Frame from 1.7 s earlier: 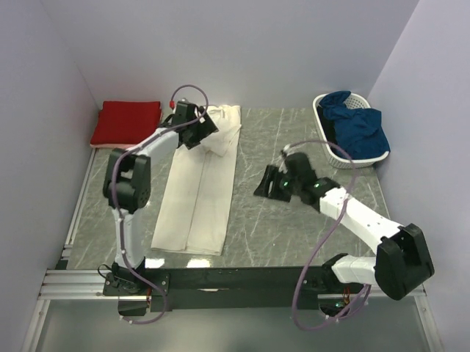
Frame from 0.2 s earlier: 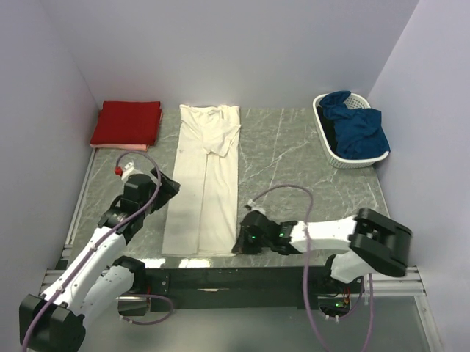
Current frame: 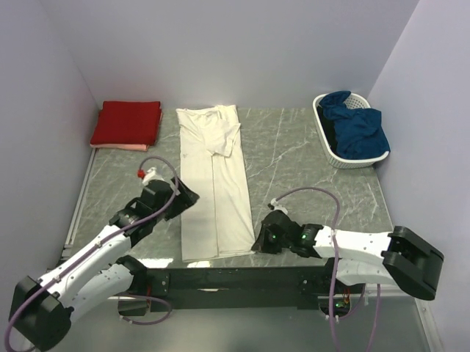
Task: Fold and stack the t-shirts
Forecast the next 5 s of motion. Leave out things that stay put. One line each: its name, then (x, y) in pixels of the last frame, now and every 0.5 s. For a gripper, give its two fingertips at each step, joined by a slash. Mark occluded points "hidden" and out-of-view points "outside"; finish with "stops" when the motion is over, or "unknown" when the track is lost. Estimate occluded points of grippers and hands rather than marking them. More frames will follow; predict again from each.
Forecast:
cream t-shirt: (214, 183) (215, 184) (216, 186) (217, 187) (217, 185) (216, 171) (217, 166) (216, 162) stops
robot's left gripper: (181, 206)/(197, 195) (182, 235)/(193, 227) (184, 263)/(192, 257) (191, 261)/(191, 261) (195, 251)/(195, 251) (194, 206)/(194, 206) (192, 185)/(192, 185) (194, 170)/(194, 170) (191, 164)/(191, 164) (180, 162)/(190, 154) (198, 154)/(198, 154)
robot's right gripper: (253, 248)/(253, 248) (256, 253)/(256, 253) (258, 251)/(258, 251) (257, 252)/(257, 252) (256, 253)/(256, 253) (243, 203)/(243, 203) (241, 180)/(241, 180) (243, 162)/(243, 162) (246, 158)/(246, 158) (244, 153)/(252, 156) (235, 151)/(242, 152)

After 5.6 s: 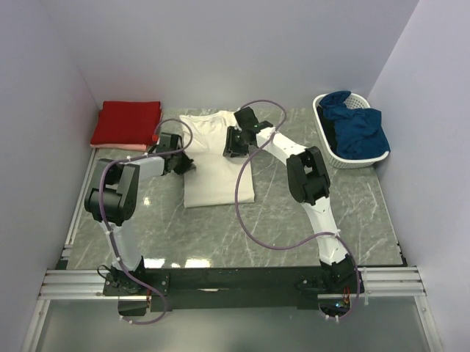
cream t-shirt: (216, 160) (216, 160) (216, 160) (216, 160) (216, 160) (216, 160) (216, 160) (216, 160) (216, 160) (220, 168) (224, 177)
robot's left gripper: (195, 166)/(195, 166) (195, 164)/(195, 164) (220, 146)/(220, 146) (222, 159)/(222, 159) (210, 149)/(214, 146) (188, 192)/(193, 188) (181, 200)/(185, 195) (178, 209)/(185, 203) (183, 205)/(188, 200) (189, 203)/(189, 203) (195, 214)/(195, 214)
robot's right gripper: (225, 155)/(231, 156) (231, 152)/(238, 153) (237, 145)/(244, 147) (244, 156)/(250, 159) (252, 161)/(258, 164) (256, 187)/(262, 190) (244, 191)/(249, 193) (252, 201)/(258, 204) (250, 199)/(256, 202) (251, 200)/(251, 200) (261, 216)/(261, 216)

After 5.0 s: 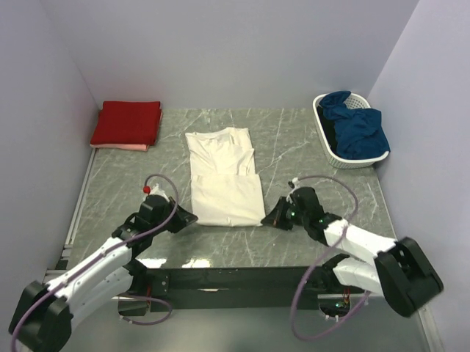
cream t-shirt: (225, 178) (226, 188) (225, 179) (224, 169) (222, 163) (220, 158) stops
robot's left gripper: (196, 217)/(196, 217) (196, 234)/(196, 234) (197, 205)/(197, 205) (191, 159)/(191, 159) (187, 137)/(187, 137) (176, 136)/(181, 131) (195, 136)/(195, 136) (194, 146)/(194, 146) (182, 140)/(192, 133) (178, 167)/(193, 156) (187, 164)/(198, 156)
robot's right gripper: (262, 221)/(262, 221) (266, 233)/(266, 233) (263, 202)/(263, 202) (254, 153)/(254, 153) (243, 128)/(243, 128) (252, 128)/(258, 132) (228, 154)/(233, 156) (242, 170)/(246, 173) (247, 168)/(251, 170) (251, 169)/(256, 172) (253, 174)/(258, 177)

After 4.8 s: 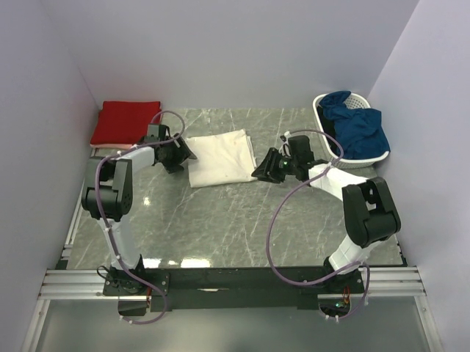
cream t-shirt: (220, 158) (222, 157) (203, 150) (173, 135) (152, 120) (145, 110) (142, 107) (135, 107) (128, 115) stops
robot's left gripper: (183, 168)/(196, 158) (196, 156)/(197, 155) (176, 141)/(176, 141) (152, 118)/(152, 118) (143, 92)/(143, 92) (140, 85)/(140, 85) (136, 82)/(136, 82) (126, 80)/(126, 80) (104, 88)/(106, 88) (100, 97)/(117, 94) (158, 122)/(177, 115)
robot's right gripper: (253, 174)/(258, 177) (253, 171)/(258, 174) (254, 178)/(259, 181) (256, 183)/(260, 185) (256, 188)/(260, 189) (255, 190)/(260, 192) (253, 190)/(258, 191) (249, 191)/(254, 192) (244, 193)/(249, 194) (243, 190)/(251, 191) (247, 179)/(261, 181)

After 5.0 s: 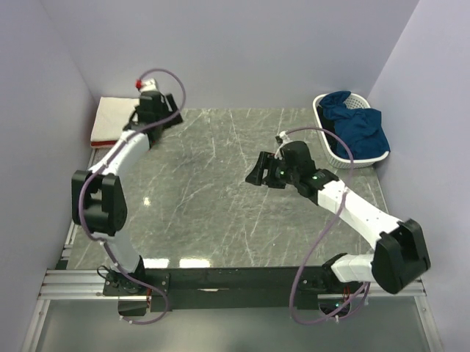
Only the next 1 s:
robot's left gripper: (158, 122)/(178, 115) (213, 180)/(235, 179) (220, 192)/(242, 191)
robot's right gripper: (247, 179)/(261, 181) (266, 180)/(284, 183) (275, 184)/(294, 188)

